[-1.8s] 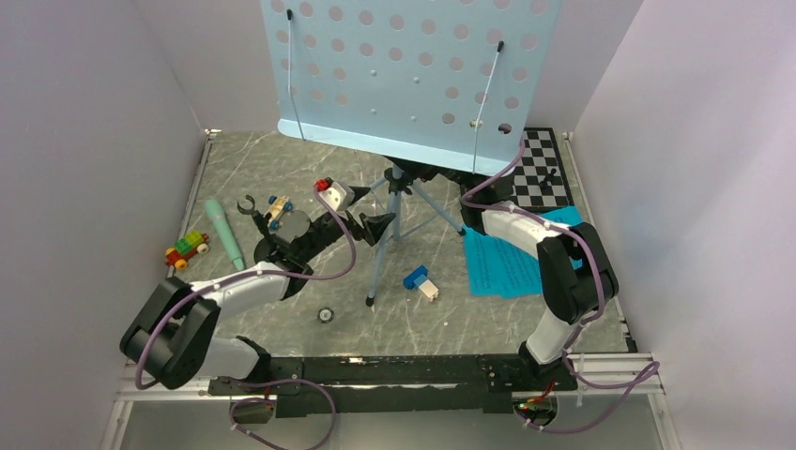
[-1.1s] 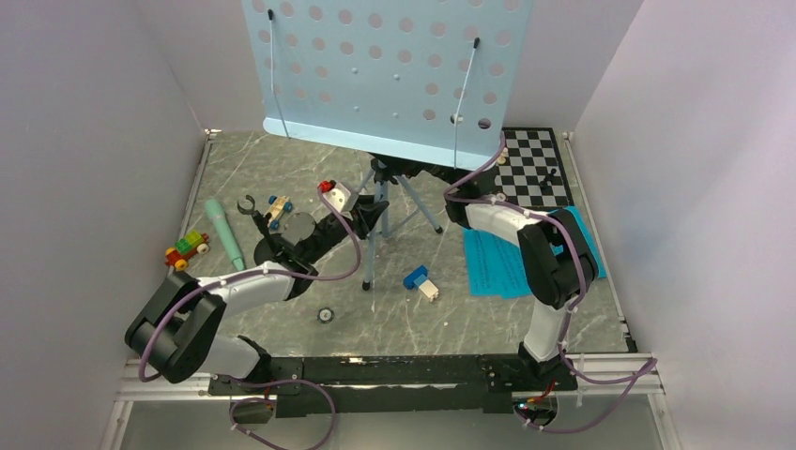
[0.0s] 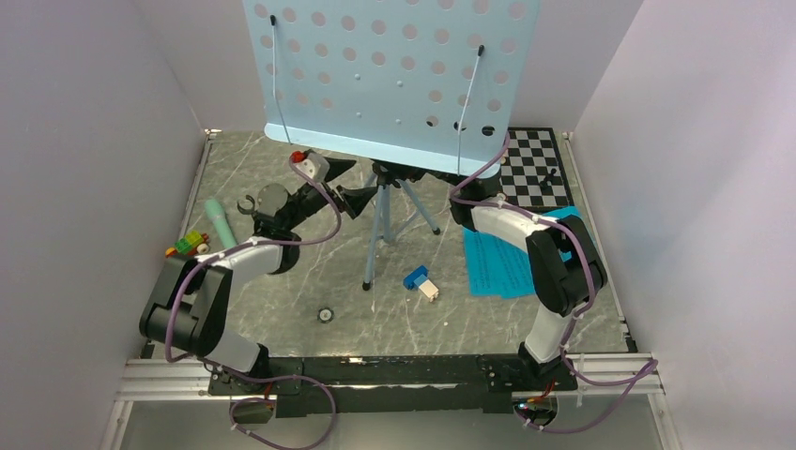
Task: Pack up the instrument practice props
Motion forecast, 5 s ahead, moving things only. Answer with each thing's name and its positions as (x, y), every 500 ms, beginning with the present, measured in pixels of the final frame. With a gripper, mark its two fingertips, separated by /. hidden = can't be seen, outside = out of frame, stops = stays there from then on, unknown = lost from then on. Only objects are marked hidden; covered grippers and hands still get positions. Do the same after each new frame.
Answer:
robot's left gripper: (356, 163)/(377, 188) (358, 158)/(368, 182) (370, 177)/(380, 200) (367, 173)/(375, 194) (383, 170)/(390, 196) (387, 171)/(395, 196) (397, 171)/(400, 189) (395, 169)/(401, 191) (396, 176)/(404, 202) (404, 181)/(407, 193) (398, 173)/(408, 196)
robot's right gripper: (369, 157)/(370, 150) (370, 157)/(371, 151) (375, 159)/(376, 153) (382, 156)/(382, 150) (382, 155)/(382, 149) (382, 155)/(382, 148) (386, 151)/(387, 145) (386, 152)/(387, 146) (382, 156)/(383, 149) stops

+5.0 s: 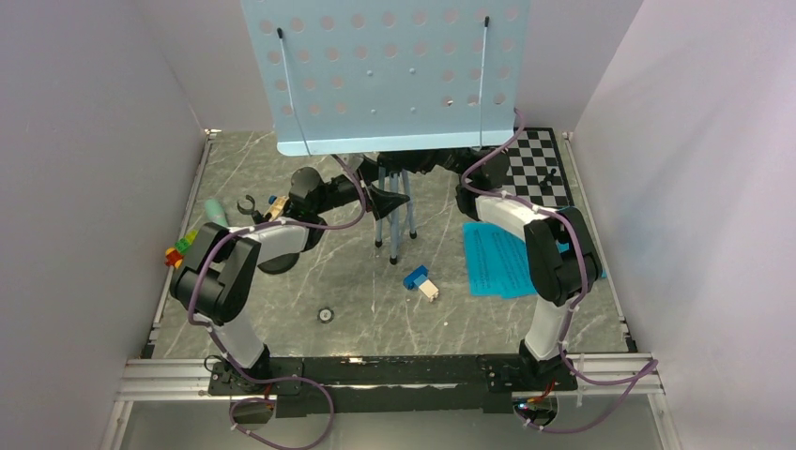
light blue music stand: (389, 86) (388, 89) (383, 87) (370, 84) (355, 84) (348, 94) (349, 110) (358, 110) (357, 109) (359, 119) (367, 131)
robot's left gripper: (396, 171)/(409, 197) (405, 183)/(409, 194) (400, 182)/(407, 195) (387, 192)/(394, 204) (372, 201)/(380, 213) (367, 220)/(375, 231) (368, 239)/(377, 247) (375, 238)/(383, 246) (377, 236)/(386, 244) (380, 249)/(389, 258) (385, 262)/(394, 269)
robot's right gripper: (379, 151)/(379, 145) (379, 151)/(380, 145) (376, 151)/(376, 145) (363, 155)/(362, 150) (348, 160)/(346, 157) (339, 175)/(339, 172) (342, 190)/(344, 189) (353, 187)/(354, 188) (352, 186)/(354, 186) (352, 198)/(355, 198) (361, 210)/(364, 211)

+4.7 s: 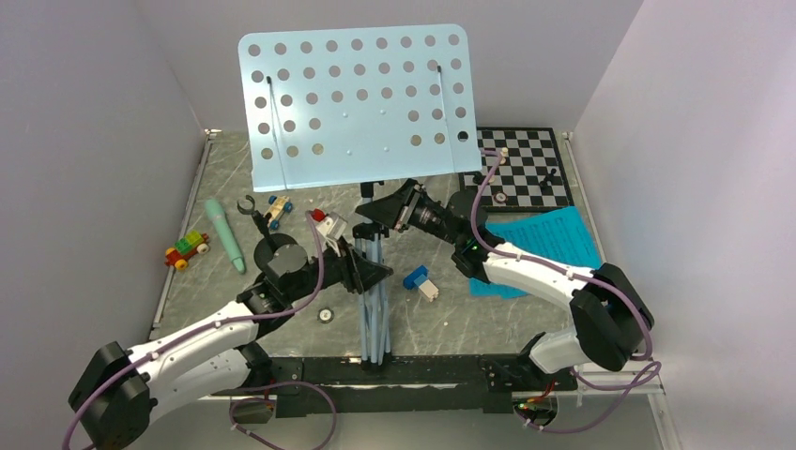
light blue music stand: (362, 129) (373, 133) (383, 138) (390, 148) (397, 163) (403, 178) stops
robot's left gripper: (382, 259)/(391, 267) (387, 261)/(396, 267) (388, 255)/(400, 259) (386, 254)/(399, 256) (384, 255)/(398, 257) (382, 260)/(396, 262) (384, 261)/(397, 263) (380, 258)/(393, 259) (374, 254)/(387, 255) (375, 254)/(388, 255) (357, 236)/(385, 241)
robot's right gripper: (357, 208)/(359, 209) (365, 209)/(367, 211) (374, 204)/(376, 208) (379, 207)/(382, 212) (383, 213)/(385, 218) (387, 224)/(390, 228) (391, 226)/(395, 233) (400, 228)/(408, 243) (415, 232)/(428, 240) (432, 243)/(449, 244) (437, 251)/(456, 250)

